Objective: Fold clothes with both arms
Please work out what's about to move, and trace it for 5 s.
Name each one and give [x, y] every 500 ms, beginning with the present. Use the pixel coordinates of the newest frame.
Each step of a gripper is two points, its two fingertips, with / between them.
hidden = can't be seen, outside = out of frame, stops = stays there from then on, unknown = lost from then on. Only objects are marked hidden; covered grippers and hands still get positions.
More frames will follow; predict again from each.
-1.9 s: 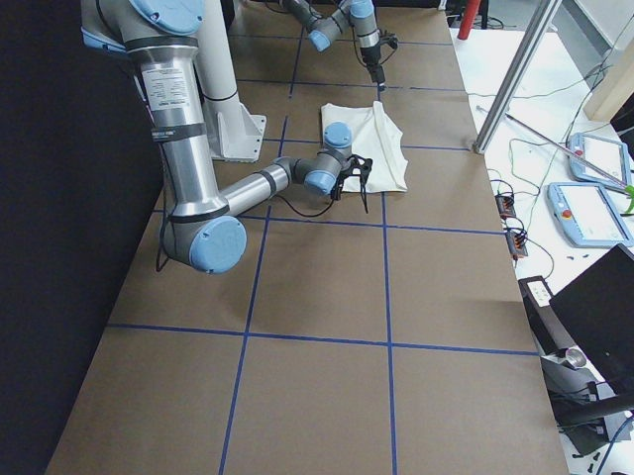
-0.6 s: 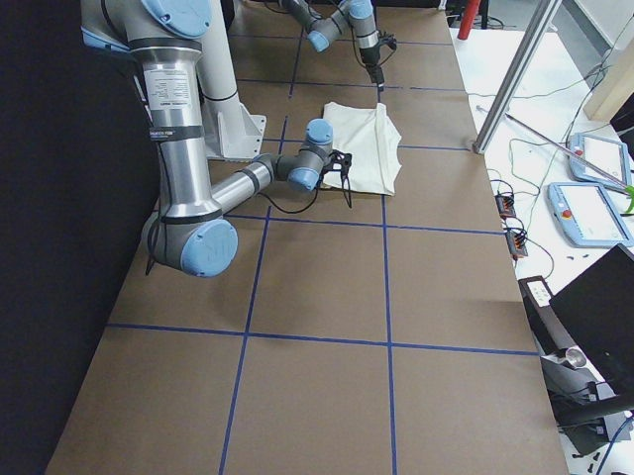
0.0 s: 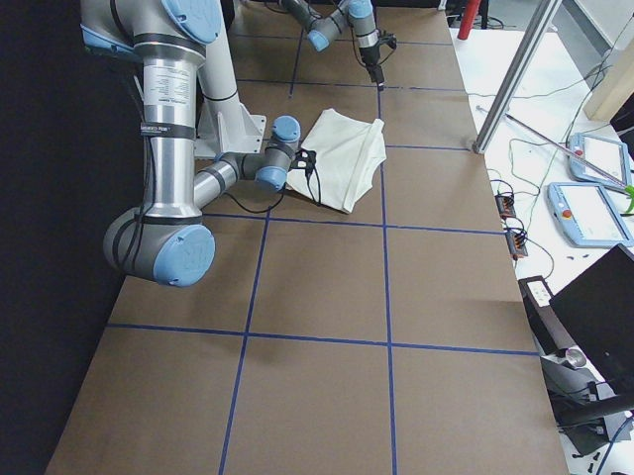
cream cloth garment: [339, 160] [307, 170] [307, 170] [307, 170] [307, 170] [307, 170] [312, 167] [323, 160] [334, 153] [344, 148] [352, 146]
robot's left gripper: [375, 83]/[381, 92] [373, 84]/[380, 93] [352, 99]/[358, 107] [323, 114]/[331, 121] [316, 116]/[324, 124] [312, 117]/[320, 125] [315, 122]/[317, 124] [320, 121]/[320, 121] [352, 106]/[352, 106] [385, 104]/[386, 105] [407, 117]/[407, 117]
robot's right gripper: [268, 178]/[268, 179] [240, 175]/[239, 179] [268, 153]/[263, 173] [302, 141]/[296, 165] [311, 139]/[304, 164] stops

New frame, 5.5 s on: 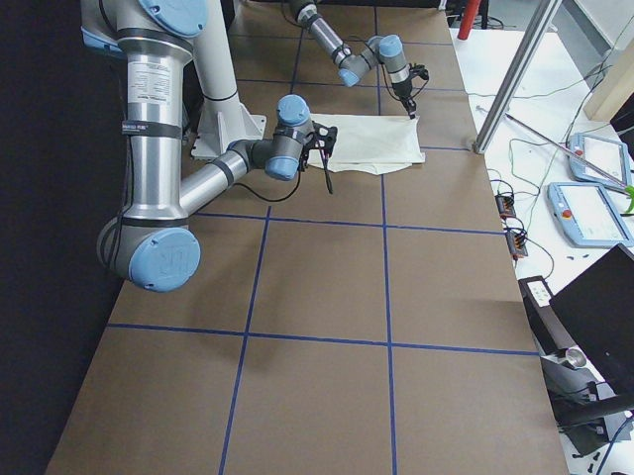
robot's left gripper: [413, 119]/[413, 119] [412, 116]/[416, 120] [410, 110]/[418, 118] [395, 96]/[402, 106] [366, 76]/[370, 85] [353, 74]/[356, 82] [353, 74]/[356, 82] [352, 74]/[355, 83] stops
robot's right gripper: [312, 141]/[306, 166] [312, 142]/[306, 167] [315, 145]/[308, 169] [321, 141]/[315, 164] [317, 134]/[314, 152] [311, 142]/[311, 159] [312, 150]/[311, 166] [311, 155]/[310, 170] [310, 156]/[310, 171] stops

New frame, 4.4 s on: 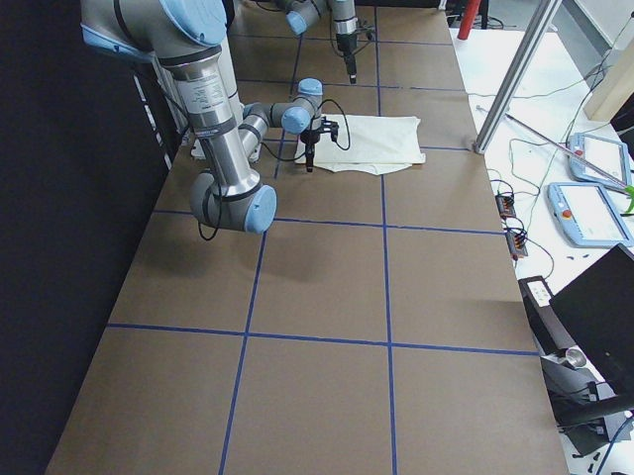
robot's right gripper: [310, 157]/[309, 172] [310, 160]/[310, 174] [315, 166]/[314, 179] [321, 171]/[321, 185] [331, 155]/[332, 170] [330, 151]/[331, 165] [325, 157]/[326, 170] [324, 159]/[325, 172] [324, 161]/[325, 174] [326, 162]/[327, 175] [332, 171]/[333, 185]

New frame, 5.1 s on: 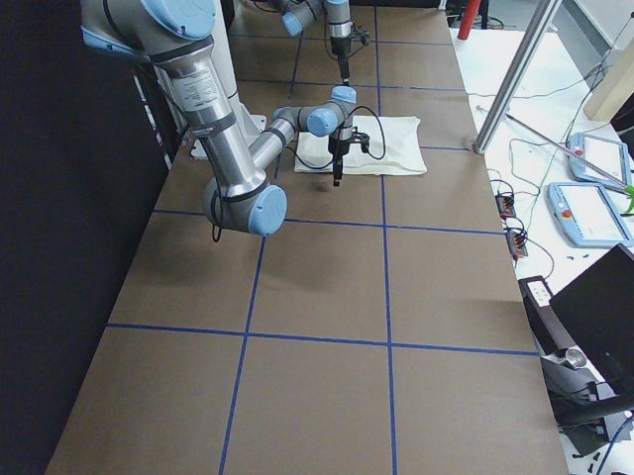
robot's left gripper: [344, 79]/[346, 88] [338, 83]/[342, 91] [311, 100]/[318, 107] [293, 111]/[300, 118] [296, 113]/[302, 120] [299, 114]/[304, 120] [299, 116]/[303, 121] [300, 117]/[303, 121] [302, 118]/[304, 120] [302, 118]/[302, 118] [300, 113]/[300, 113]
robot's right gripper: [335, 172]/[336, 185] [342, 150]/[342, 166] [339, 128]/[339, 146] [338, 126]/[338, 144] [338, 126]/[338, 145] [338, 127]/[338, 145] [339, 127]/[338, 146] [339, 127]/[338, 146] [338, 127]/[338, 146] [338, 127]/[337, 145] [327, 125]/[322, 142]

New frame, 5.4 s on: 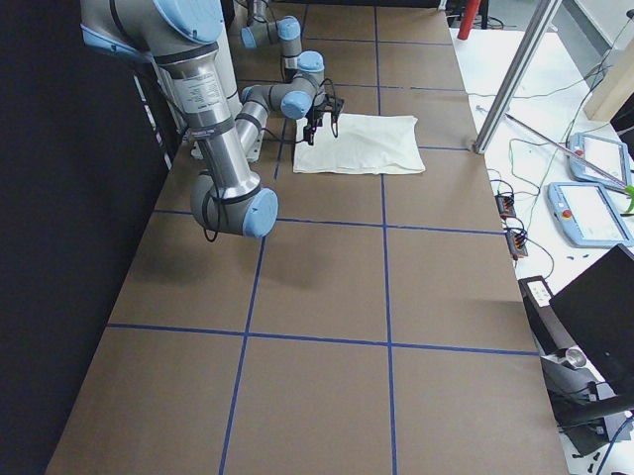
cream cloth garment: [359, 143] [359, 143] [359, 143] [359, 143] [359, 143] [359, 143] [360, 143] [355, 143] [340, 143] [335, 145] [343, 147]
robot's left gripper: [300, 112]/[300, 113] [300, 113]/[300, 113] [300, 113]/[300, 113] [300, 113]/[300, 113] [300, 113]/[300, 113] [300, 113]/[300, 113] [300, 113]/[300, 113] [296, 111]/[296, 111] [278, 105]/[279, 105] [275, 101]/[276, 101] [317, 91]/[317, 91]
robot's right gripper: [317, 130]/[308, 147] [313, 143]/[300, 157] [309, 151]/[295, 164] [308, 154]/[295, 167] [306, 156]/[297, 166] [305, 157]/[300, 162] [304, 157]/[303, 157] [298, 151]/[298, 151] [274, 144]/[273, 144] [284, 141]/[284, 142] [315, 143]/[314, 144]

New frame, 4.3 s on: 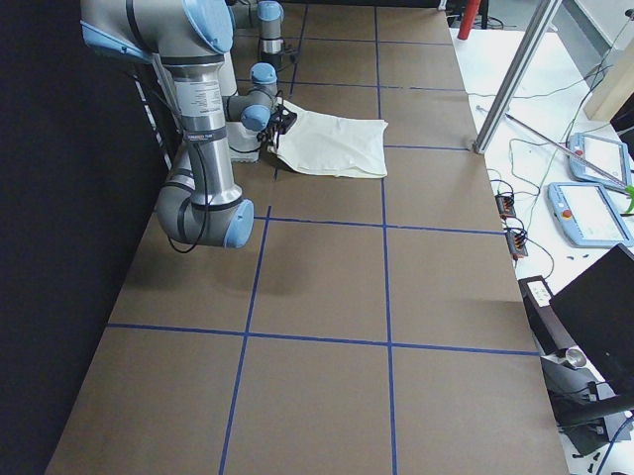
cream cloth garment: [332, 143] [340, 146] [347, 149] [358, 150] [368, 151] [374, 151] stops
robot's left gripper: [274, 102]/[274, 102] [293, 96]/[293, 96] [344, 96]/[344, 96] [367, 107]/[367, 107] [370, 110]/[370, 110] [375, 108]/[375, 108] [379, 102]/[383, 107] [366, 101]/[372, 105] [347, 112]/[351, 114] [348, 120]/[348, 120] [343, 126]/[343, 126]
robot's right gripper: [274, 143]/[273, 143] [300, 141]/[300, 142] [336, 146]/[336, 147] [367, 152]/[366, 152] [385, 150]/[384, 150] [397, 143]/[393, 148] [411, 132]/[398, 146] [413, 130]/[402, 145] [428, 139]/[422, 157] [436, 149]/[430, 169] [437, 152]/[432, 173]

